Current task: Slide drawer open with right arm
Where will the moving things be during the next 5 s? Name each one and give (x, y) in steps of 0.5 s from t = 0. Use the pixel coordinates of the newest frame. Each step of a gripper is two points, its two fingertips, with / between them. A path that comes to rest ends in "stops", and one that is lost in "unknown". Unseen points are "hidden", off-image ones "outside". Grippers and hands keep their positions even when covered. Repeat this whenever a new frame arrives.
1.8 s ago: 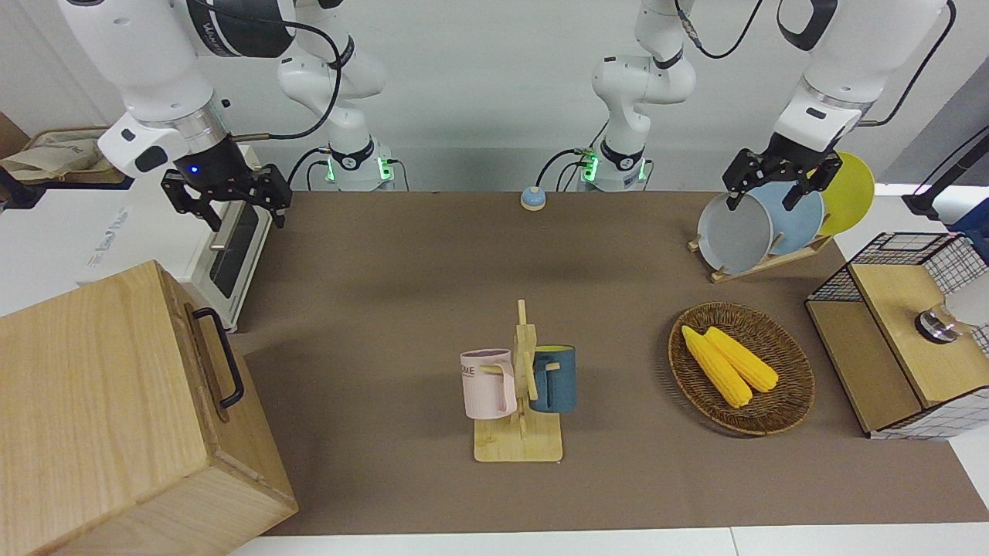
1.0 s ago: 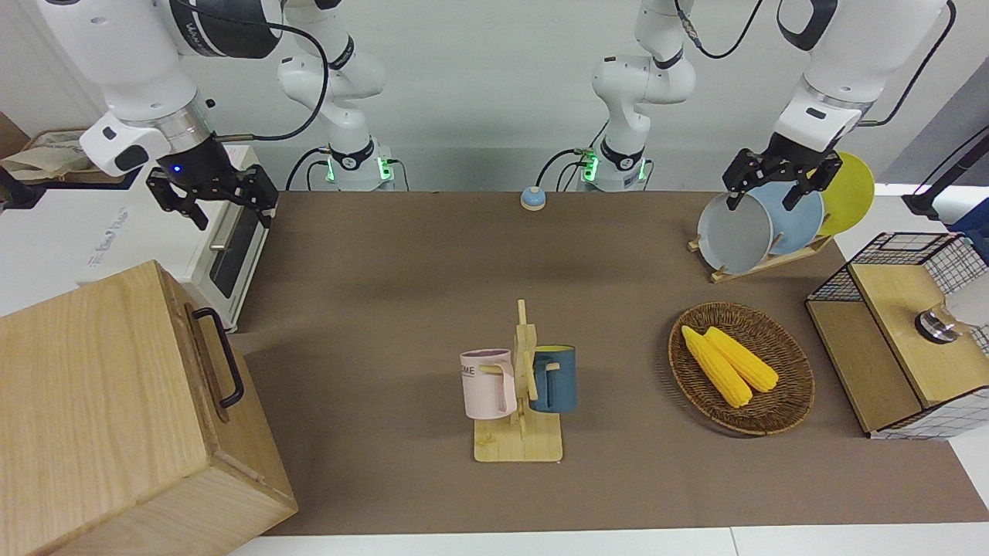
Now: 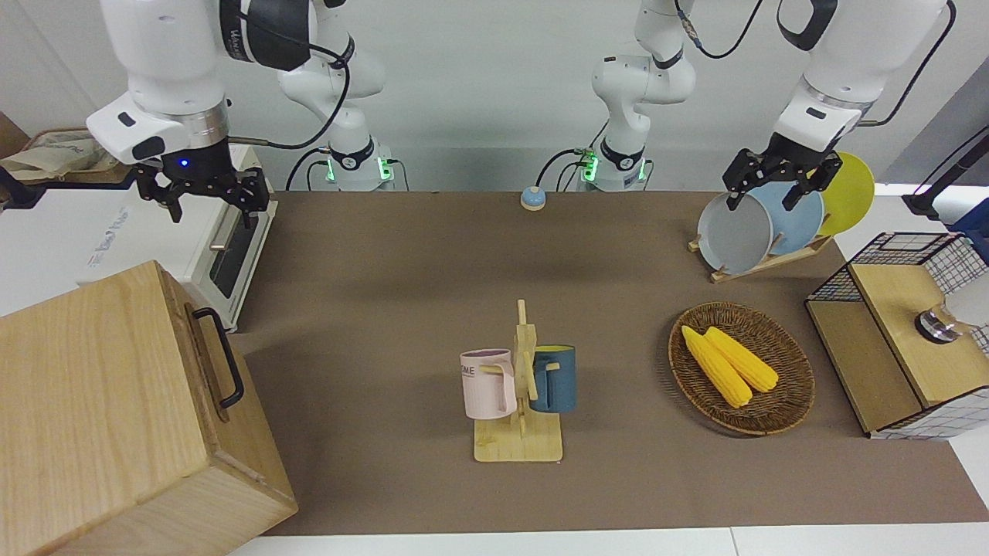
wooden drawer with black handle: (122, 415) (122, 415) (122, 415) (122, 415) (122, 415) (122, 415) (122, 415) (122, 415) (122, 415) (135, 410) (155, 401)
robot's right gripper: (182, 219)/(247, 225) (187, 221)/(256, 233) (203, 245)/(265, 265) (198, 282)/(255, 300) (216, 308)/(262, 327) (217, 320)/(253, 341) (208, 333)/(238, 354) (203, 340)/(232, 361) (204, 351)/(220, 362) (208, 354)/(214, 359) (227, 346)/(232, 351)

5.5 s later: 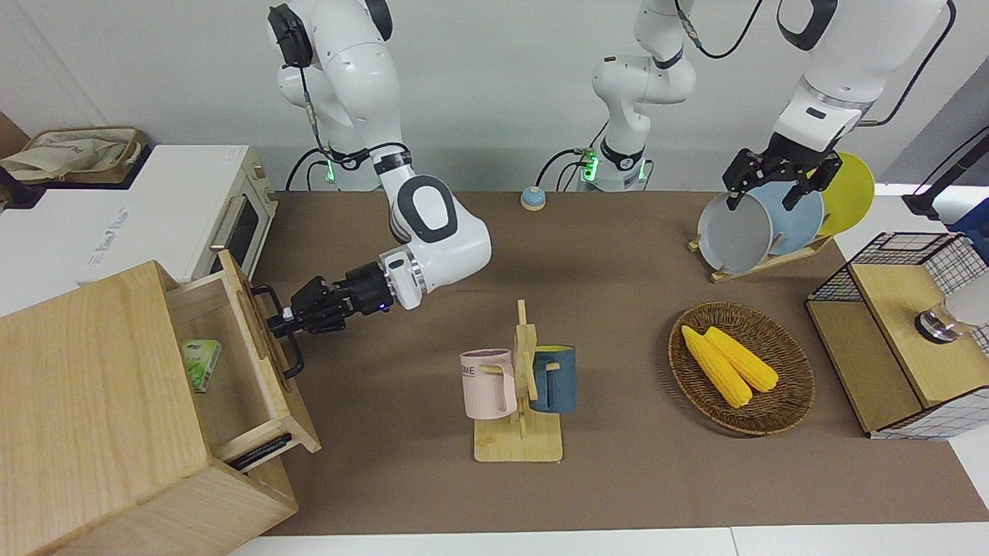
wooden drawer with black handle: (178, 391) (207, 376) (237, 362) (265, 349) (278, 343) (287, 338) stops
small green box: (195, 365) (225, 350) (256, 336) (285, 322) (299, 315) (309, 310) stops
robot's right gripper: (268, 327)/(272, 332) (304, 311)/(307, 316) (334, 297)/(336, 302) (362, 282)/(364, 288) (383, 272)/(385, 277) (383, 272)/(385, 278) (385, 262)/(389, 278) (393, 250)/(399, 278) (391, 249)/(401, 279) (407, 243)/(427, 271) (417, 233)/(447, 259)

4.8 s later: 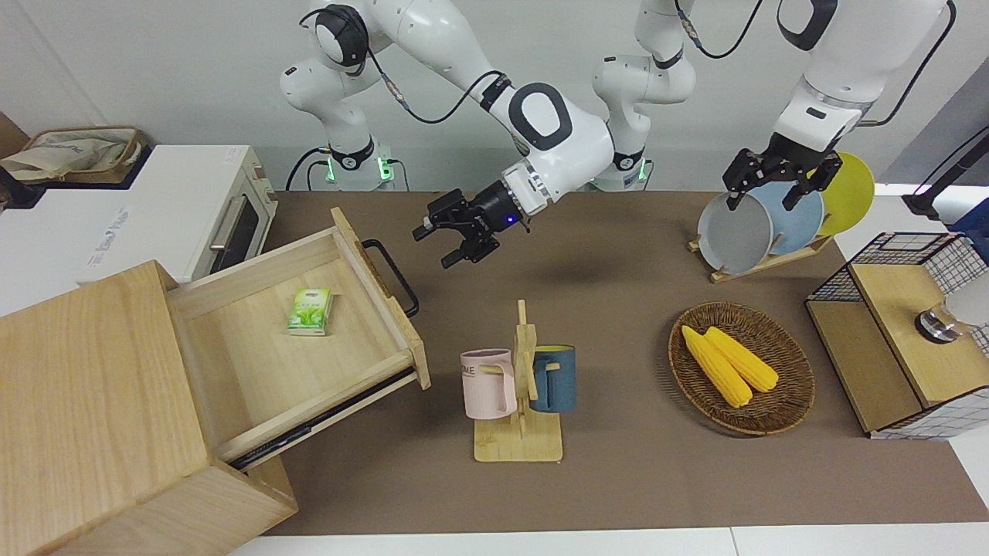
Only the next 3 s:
robot's right gripper: (416, 238)/(441, 264) (412, 229)/(449, 252) (387, 213)/(438, 232) (340, 205)/(398, 216) (277, 210)/(337, 215) (247, 229)/(305, 234) (234, 236)/(293, 232)

